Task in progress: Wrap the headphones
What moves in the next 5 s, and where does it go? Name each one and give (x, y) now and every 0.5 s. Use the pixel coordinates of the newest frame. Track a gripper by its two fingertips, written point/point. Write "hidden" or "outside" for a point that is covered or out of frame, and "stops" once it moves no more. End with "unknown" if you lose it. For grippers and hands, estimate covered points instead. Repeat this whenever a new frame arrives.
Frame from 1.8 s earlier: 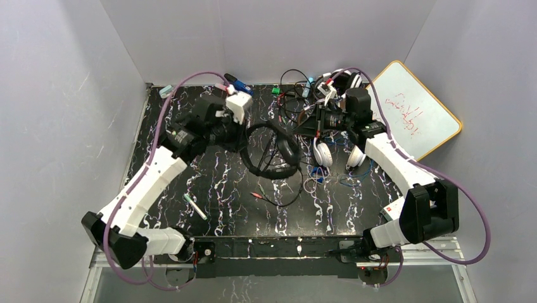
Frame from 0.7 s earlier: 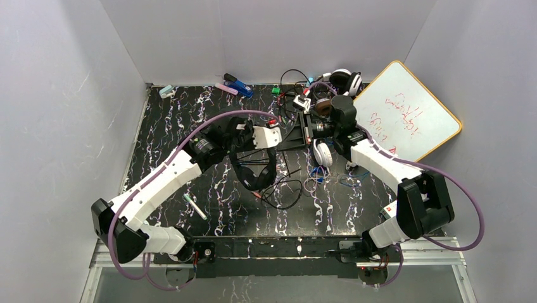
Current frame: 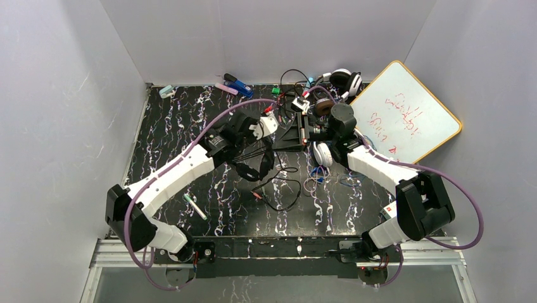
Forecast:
black headphones with cable: (255, 158) (266, 136) (272, 124) (275, 112) (278, 101) (281, 91) (284, 81) (286, 79) (291, 88) (296, 142) (275, 186)
robot's left gripper: (235, 133)/(236, 133) (236, 124)/(236, 124) (241, 123)/(242, 122) (245, 120)/(245, 119) (247, 107)/(248, 107) (251, 93)/(252, 92) (251, 89)/(252, 88) (252, 89)/(253, 89) (260, 96)/(261, 96) (274, 138)/(274, 138) (260, 166)/(260, 166)
robot's right gripper: (272, 146)/(272, 148) (269, 152)/(270, 153) (269, 156)/(271, 157) (273, 171)/(275, 170) (278, 173)/(285, 165) (284, 167)/(298, 157) (280, 165)/(291, 158) (286, 160)/(286, 160) (303, 154)/(303, 155) (313, 121)/(313, 121) (314, 107)/(314, 107)

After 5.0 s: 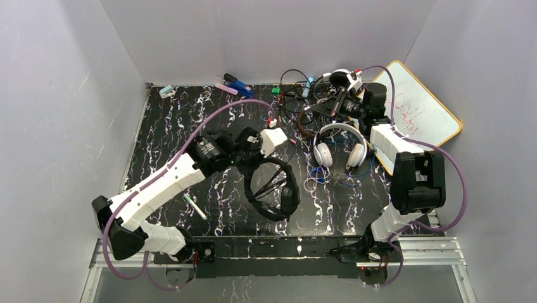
black headphones with cable: (274, 190) (258, 188) (255, 181) (261, 160) (268, 139) (267, 125) (263, 112) (259, 109) (255, 99) (260, 124) (275, 162)
robot's left gripper: (258, 166)/(259, 167) (243, 161)/(243, 162) (238, 157)/(238, 158) (239, 149)/(240, 149) (244, 142)/(245, 142) (249, 123)/(249, 123) (240, 121)/(241, 120) (237, 123)/(238, 122) (236, 116)/(236, 115) (242, 137)/(242, 136) (262, 156)/(263, 157)
robot's right gripper: (313, 107)/(313, 107) (315, 107)/(315, 107) (318, 105)/(319, 105) (322, 100)/(322, 100) (321, 105)/(321, 105) (318, 126)/(318, 126) (302, 141)/(302, 141) (284, 165)/(284, 165) (276, 167)/(276, 167) (274, 170)/(275, 170) (279, 166)/(279, 166)

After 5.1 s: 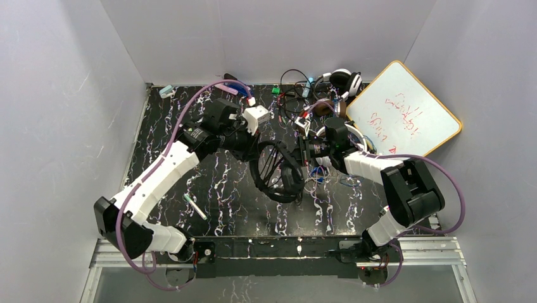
black headphones with cable: (279, 172) (274, 173) (272, 176) (271, 178) (271, 181) (270, 184) (269, 183) (269, 179) (270, 159) (268, 131) (273, 137)
robot's left gripper: (259, 156)/(260, 156) (256, 151)/(257, 152) (257, 153)/(258, 153) (258, 157)/(258, 158) (256, 160)/(257, 161) (255, 161)/(256, 162) (255, 161)/(255, 162) (251, 158)/(252, 159) (245, 146)/(246, 147) (236, 126)/(237, 126) (243, 130)/(244, 130)
robot's right gripper: (279, 166)/(280, 166) (280, 171)/(282, 170) (283, 188)/(286, 187) (285, 186)/(292, 183) (289, 197)/(299, 193) (289, 193)/(295, 190) (295, 186)/(295, 186) (332, 138)/(332, 138) (340, 121)/(340, 121) (324, 126)/(324, 126) (329, 120)/(329, 120)

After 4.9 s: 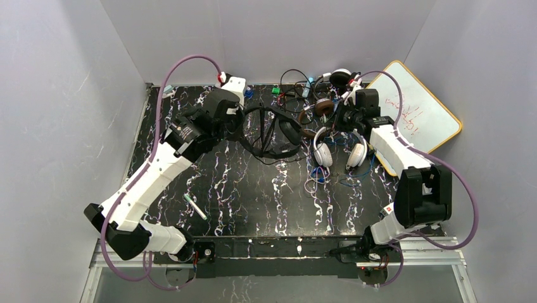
black headphones with cable: (272, 131) (277, 161) (272, 170) (282, 171) (292, 177) (297, 177) (299, 172) (297, 143) (293, 139) (291, 138) (285, 130)
robot's left gripper: (241, 127)/(242, 127) (250, 153)/(251, 154) (247, 159)/(248, 159) (258, 165)/(259, 165) (269, 172)/(269, 172) (272, 173)/(273, 173) (274, 170)/(275, 170) (272, 150)/(273, 150) (272, 144)/(273, 143) (266, 142)/(267, 142) (258, 131)/(259, 131)
robot's right gripper: (326, 124)/(326, 124) (327, 94)/(327, 94) (318, 87)/(318, 87) (315, 81)/(315, 81) (308, 85)/(308, 85) (297, 85)/(297, 85) (294, 87)/(294, 87) (293, 122)/(293, 122) (290, 150)/(290, 150) (279, 159)/(279, 159) (281, 155)/(283, 155)

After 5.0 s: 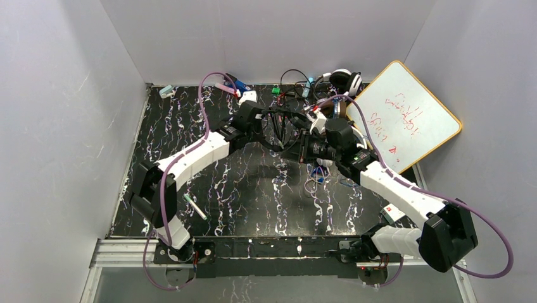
black headphones with cable: (285, 131) (282, 125) (281, 125) (279, 131) (276, 164) (276, 178) (280, 171) stops
robot's left gripper: (259, 131)/(260, 131) (255, 123)/(256, 123) (253, 123)/(254, 123) (255, 127)/(256, 127) (254, 155)/(255, 155) (251, 176)/(252, 177) (255, 166)/(256, 166) stops
robot's right gripper: (281, 155)/(283, 155) (284, 148)/(291, 147) (283, 132)/(294, 134) (279, 119)/(279, 119) (311, 108)/(312, 109) (308, 130)/(314, 135) (311, 159)/(319, 165) (304, 165)/(309, 176) (296, 166)/(300, 177) (293, 163)/(297, 173) (302, 161)/(302, 161)

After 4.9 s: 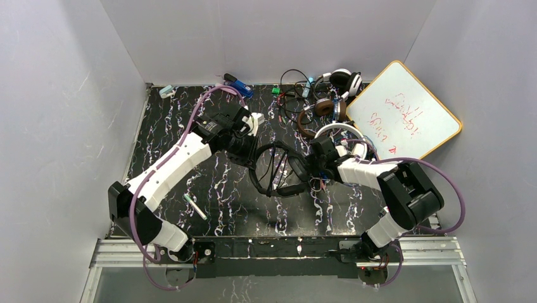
black headphones with cable: (281, 170) (276, 176) (269, 152) (264, 120) (258, 104) (262, 111) (279, 145) (285, 161) (291, 166) (299, 170) (302, 169)
robot's left gripper: (255, 168)/(256, 168) (251, 171)/(252, 171) (241, 153)/(242, 153) (234, 116)/(235, 116) (227, 115)/(228, 114) (230, 114)/(231, 113) (252, 148)/(253, 149) (259, 156)/(259, 156) (266, 161)/(267, 161) (274, 169)/(275, 169) (277, 167)/(278, 168)
robot's right gripper: (302, 162)/(302, 162) (298, 132)/(298, 132) (306, 132)/(306, 132) (310, 142)/(310, 142) (318, 143)/(318, 143) (320, 145)/(320, 145) (316, 109)/(316, 109) (299, 101)/(299, 101) (292, 107)/(292, 107) (290, 124)/(290, 124) (286, 149)/(286, 148)

